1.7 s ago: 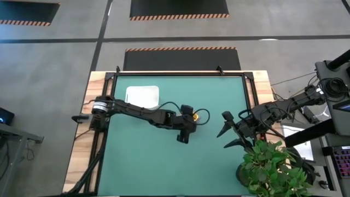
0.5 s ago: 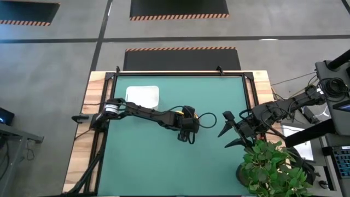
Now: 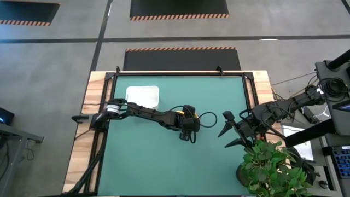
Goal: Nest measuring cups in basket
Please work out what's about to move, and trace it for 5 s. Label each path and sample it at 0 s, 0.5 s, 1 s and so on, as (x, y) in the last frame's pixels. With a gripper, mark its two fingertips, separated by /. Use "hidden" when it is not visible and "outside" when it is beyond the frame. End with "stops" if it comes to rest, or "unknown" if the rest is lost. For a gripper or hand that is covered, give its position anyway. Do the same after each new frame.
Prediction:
stack of nested measuring cups with yellow top: (190, 117) (190, 117) (191, 116) (189, 113) (177, 106) (157, 97) (147, 94) (144, 94) (144, 95) stops
left gripper: (188, 113)/(185, 122) (188, 114)/(186, 120) (188, 114)/(188, 118) (186, 111)/(186, 115) (174, 104)/(173, 108) (154, 95)/(153, 99) (144, 92)/(144, 96) (141, 92)/(141, 96) (141, 94)/(141, 98) stops

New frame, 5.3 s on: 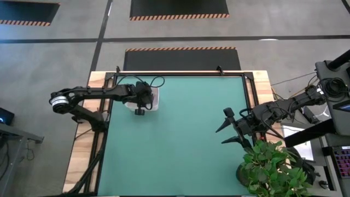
left gripper: (142, 93)/(142, 101) (142, 93)/(142, 101) (142, 92)/(142, 101) (145, 93)/(144, 100) (144, 97)/(144, 100) (138, 92)/(139, 94) stops

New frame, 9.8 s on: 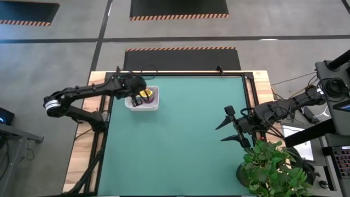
left gripper: (136, 92)/(137, 94) (135, 93)/(136, 94) (135, 94)/(136, 95) (135, 95)/(136, 96) (135, 95)/(136, 96) (135, 96)/(136, 97) (135, 97)/(136, 99) (135, 98)/(136, 99) (136, 98)/(137, 99) (138, 98)/(139, 99) (148, 105)/(148, 107)
right gripper: (215, 130)/(220, 141) (215, 130)/(220, 141) (215, 130)/(220, 141) (215, 130)/(220, 141) (215, 130)/(220, 141) (215, 130)/(220, 141) (215, 130)/(220, 141) (215, 130)/(220, 141) (215, 130)/(220, 141) (216, 128)/(221, 140) (223, 120)/(226, 132)

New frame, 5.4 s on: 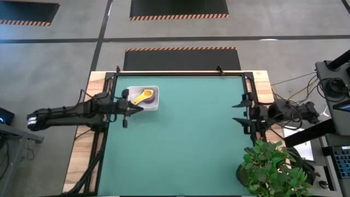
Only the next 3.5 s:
left gripper: (144, 108)/(144, 109) (142, 112)/(142, 114) (138, 112)/(138, 113) (138, 106)/(138, 107) stops
right gripper: (231, 107)/(232, 118) (226, 111)/(226, 121) (223, 115)/(223, 124) stops

